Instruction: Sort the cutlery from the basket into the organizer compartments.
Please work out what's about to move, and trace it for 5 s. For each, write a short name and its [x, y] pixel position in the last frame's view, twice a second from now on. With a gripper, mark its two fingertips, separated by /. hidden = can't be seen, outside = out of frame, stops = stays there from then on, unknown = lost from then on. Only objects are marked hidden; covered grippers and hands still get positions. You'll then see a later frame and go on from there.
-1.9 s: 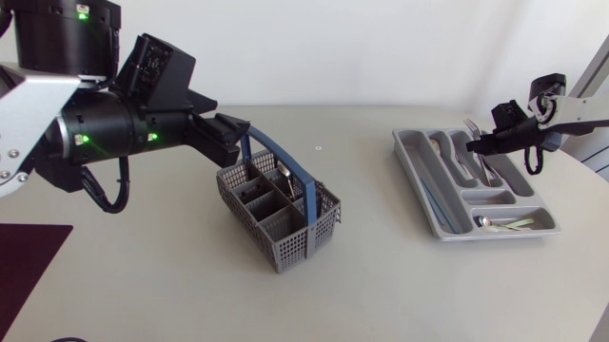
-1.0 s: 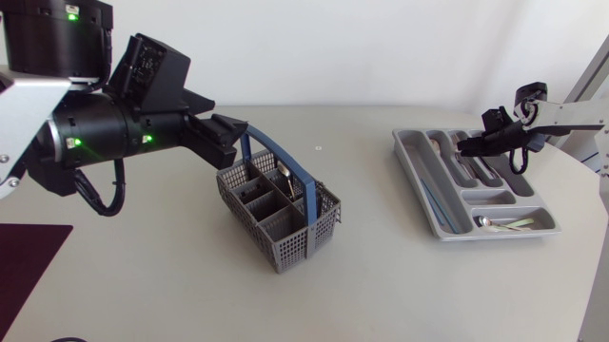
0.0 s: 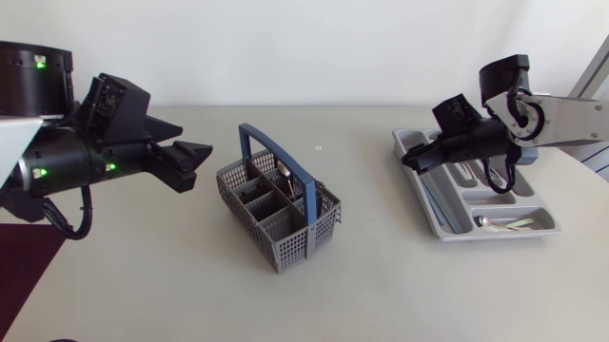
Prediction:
robot's left gripper: [184, 138]/[214, 158] [214, 174]/[222, 180] [225, 201]/[225, 201] [233, 185]/[233, 185] [238, 183]/[238, 183] [216, 181]/[221, 185] [211, 189]/[217, 195] [210, 190]/[216, 196] [208, 189]/[214, 195] [207, 202]/[213, 210] [213, 222]/[218, 230]
robot's right gripper: [401, 163]/[424, 153] [365, 176]/[370, 173] [349, 187]/[349, 187] [324, 212]/[324, 212] [308, 218]/[308, 218] [310, 198]/[318, 192] [290, 193]/[302, 188] [286, 189]/[304, 182] [289, 184]/[307, 177] [301, 174]/[314, 164] [299, 178]/[310, 166]

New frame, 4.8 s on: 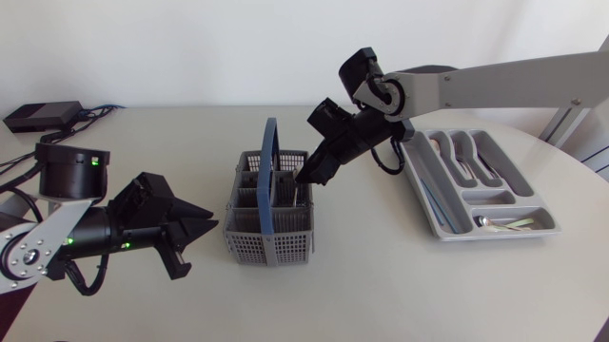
gray cutlery basket with blue handle: [270, 199] [266, 202] [261, 204] [257, 206] [258, 207] [257, 208] [252, 210] [252, 210] [257, 205] [268, 206] [279, 206]
small metal spoon: [296, 190] [294, 193] [291, 197] [289, 200] [290, 200] [289, 201] [285, 203] [285, 203] [287, 200] [297, 210] [307, 219]
robot's left gripper: [214, 221]/[219, 230] [207, 202]/[211, 207] [239, 168]/[242, 170] [252, 167]/[252, 167] [210, 174]/[210, 174] [211, 228]/[211, 228] [197, 247]/[197, 247] [206, 261]/[206, 261] [215, 243]/[215, 244] [222, 218]/[222, 218] [233, 205]/[233, 205]
robot's right gripper: [296, 183]/[308, 168] [318, 191]/[322, 187] [315, 221]/[315, 221] [282, 250]/[282, 250] [324, 177]/[324, 177] [313, 160]/[313, 160] [311, 165]/[311, 165] [309, 165]/[309, 165] [312, 174]/[312, 174] [326, 186]/[326, 186] [342, 216]/[342, 216]

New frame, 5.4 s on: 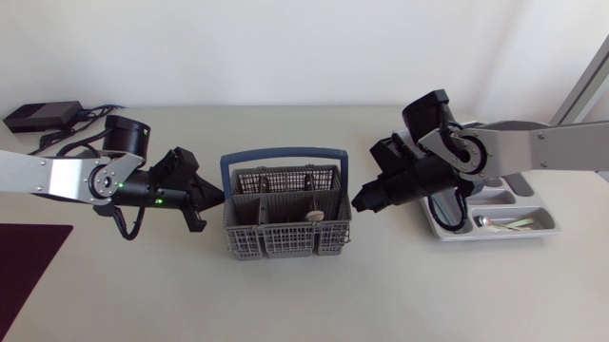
gray cutlery basket with blue handle: [287, 206] [287, 206] [287, 206] [287, 206] [287, 206] [287, 206] [287, 206] [287, 206] [293, 205] [303, 203] [312, 201]
robot's left gripper: [231, 204]/[231, 204] [217, 206]/[218, 208] [231, 215]/[232, 219] [232, 216]/[234, 221] [238, 220]/[239, 225] stops
robot's right gripper: [353, 206]/[353, 206] [374, 189]/[376, 188] [349, 203]/[357, 201] [329, 209]/[341, 209] [320, 217]/[338, 217] [314, 217]/[332, 218] [307, 222]/[325, 222] [299, 212]/[316, 212] [294, 219]/[304, 219] [290, 214]/[291, 214] [299, 205]/[299, 205]

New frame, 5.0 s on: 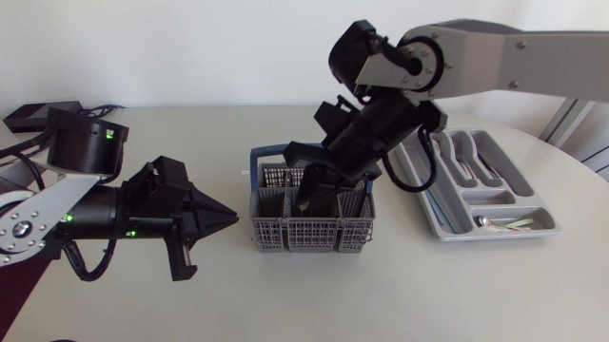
gray cutlery basket with blue handle: [312, 201] [312, 201] [312, 201] [312, 201] [312, 201] [312, 201] [312, 201] [312, 201] [310, 201] [293, 198] [293, 196]
small metal spoon: [316, 219] [355, 189] [435, 194] [516, 210] [522, 214] [512, 220] [504, 224] stops
robot's left gripper: [237, 224]/[238, 229] [238, 227]/[239, 232] [239, 230]/[241, 235] [241, 232]/[242, 237] [244, 234]/[246, 239] [245, 233]/[246, 238] [228, 216]/[230, 220] [228, 204]/[230, 208] [240, 210]/[241, 213] [235, 204]/[237, 207] [236, 202]/[238, 204]
robot's right gripper: [299, 205]/[299, 205] [346, 171]/[346, 171] [458, 193]/[458, 193] [509, 210]/[509, 210] [521, 216]/[521, 216] [499, 217]/[514, 216] [461, 187]/[498, 183] [396, 197]/[414, 194] [368, 202]/[370, 201] [353, 200]/[353, 200] [354, 197]/[354, 197]

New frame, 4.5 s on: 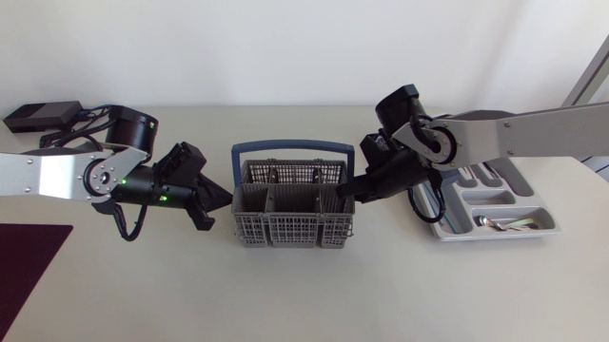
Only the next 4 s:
robot's left gripper: [235, 204]/[237, 207] [236, 202]/[238, 204] [211, 187]/[213, 190] [178, 167]/[200, 190] [147, 156]/[182, 184] [117, 154]/[161, 181] [100, 171]/[151, 197] [86, 200]/[140, 212] [82, 214]/[134, 217]
robot's right gripper: [353, 200]/[353, 200] [354, 197]/[354, 197] [390, 188]/[394, 187] [419, 187]/[457, 178] [453, 192]/[506, 181] [481, 194]/[543, 185] [481, 205]/[539, 202] [478, 212]/[533, 212] [478, 212]/[533, 212]

